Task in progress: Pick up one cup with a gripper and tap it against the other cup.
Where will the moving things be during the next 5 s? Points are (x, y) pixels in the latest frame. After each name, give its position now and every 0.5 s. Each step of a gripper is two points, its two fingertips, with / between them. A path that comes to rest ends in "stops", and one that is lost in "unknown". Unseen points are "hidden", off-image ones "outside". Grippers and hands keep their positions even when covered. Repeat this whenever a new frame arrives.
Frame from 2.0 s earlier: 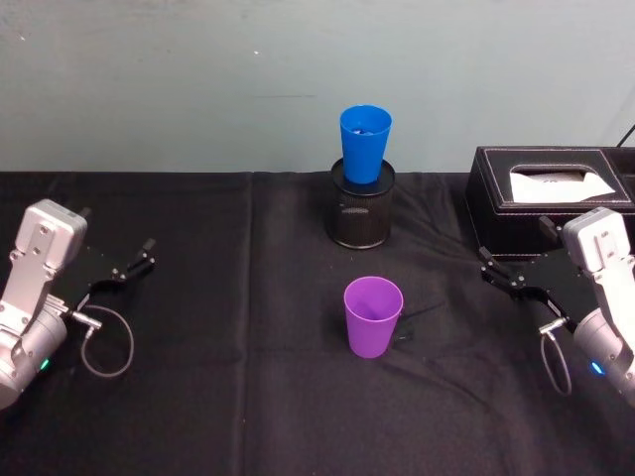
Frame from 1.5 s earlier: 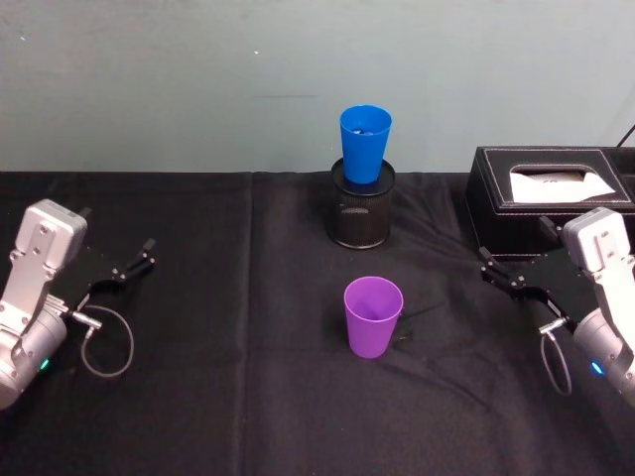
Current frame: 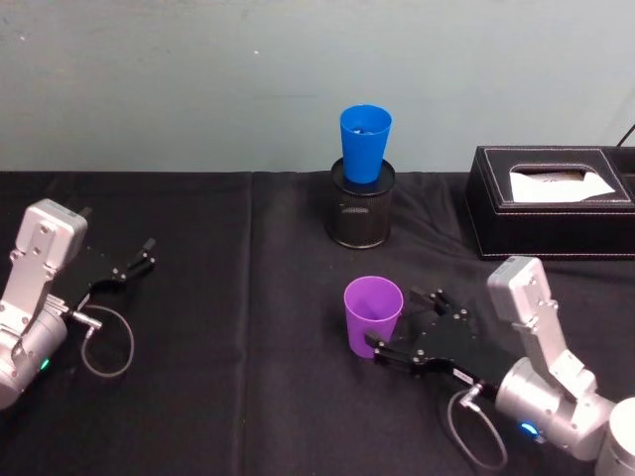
purple plastic cup: (373, 315) (373, 312) (374, 308) (378, 291) (386, 265) (390, 249) stops
robot's right gripper: (366, 334)/(409, 293) (343, 323)/(386, 284) (346, 311)/(380, 283) (354, 262)/(388, 233) (360, 244)/(394, 216) stops

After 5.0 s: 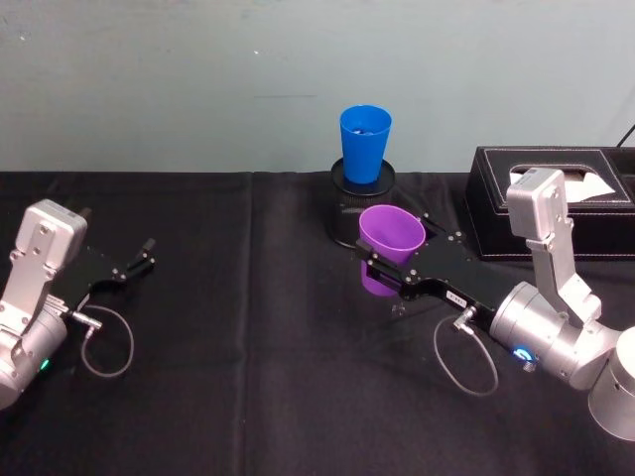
purple plastic cup: (390, 249) (390, 249) (390, 249) (390, 249) (390, 249) (390, 249) (390, 239) (387, 215) (383, 193) (380, 179) (382, 178)
robot's right gripper: (359, 246)/(394, 217) (359, 246)/(394, 217) (359, 246)/(394, 217) (359, 246)/(394, 217) (359, 246)/(394, 217) (359, 246)/(394, 217) (361, 236)/(395, 211) (359, 203)/(393, 182) (357, 178)/(391, 160) (353, 167)/(387, 151) (354, 165)/(388, 149)

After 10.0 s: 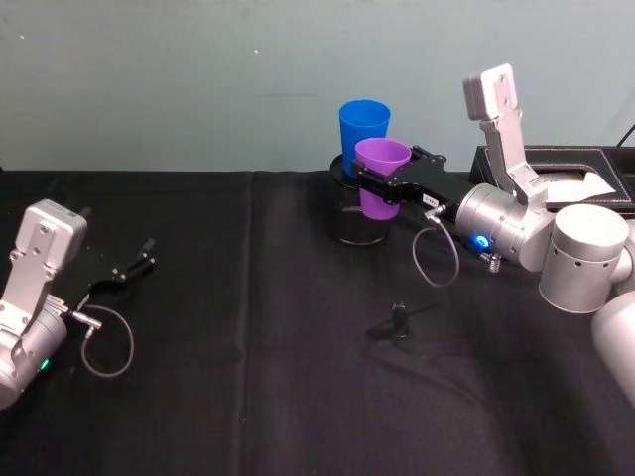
purple plastic cup: (382, 178) (382, 178) (382, 178) (382, 178) (382, 178) (382, 178) (382, 178) (383, 187) (384, 222) (373, 281) (380, 291)
robot's right gripper: (354, 166)/(388, 150) (354, 166)/(388, 150) (354, 166)/(388, 150) (354, 166)/(388, 150) (354, 166)/(388, 150) (354, 166)/(388, 150) (354, 166)/(388, 150) (355, 167)/(389, 151) (364, 224)/(400, 202) (351, 280)/(387, 256) (368, 244)/(422, 214)

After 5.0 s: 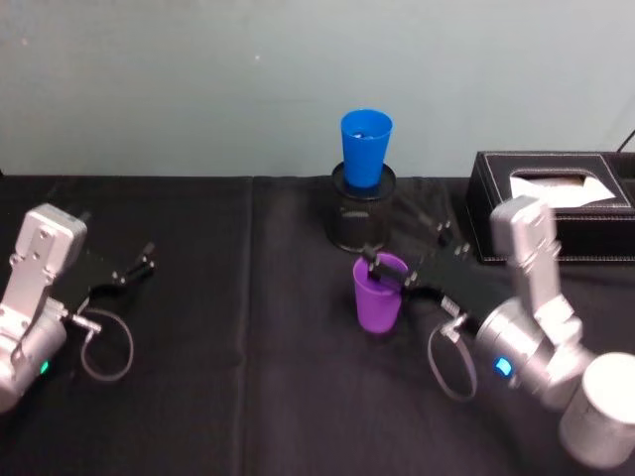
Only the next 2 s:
robot's right gripper: (368, 244)/(421, 215) (362, 255)/(414, 225) (377, 246)/(432, 216) (433, 241)/(493, 216) (462, 240)/(524, 217)

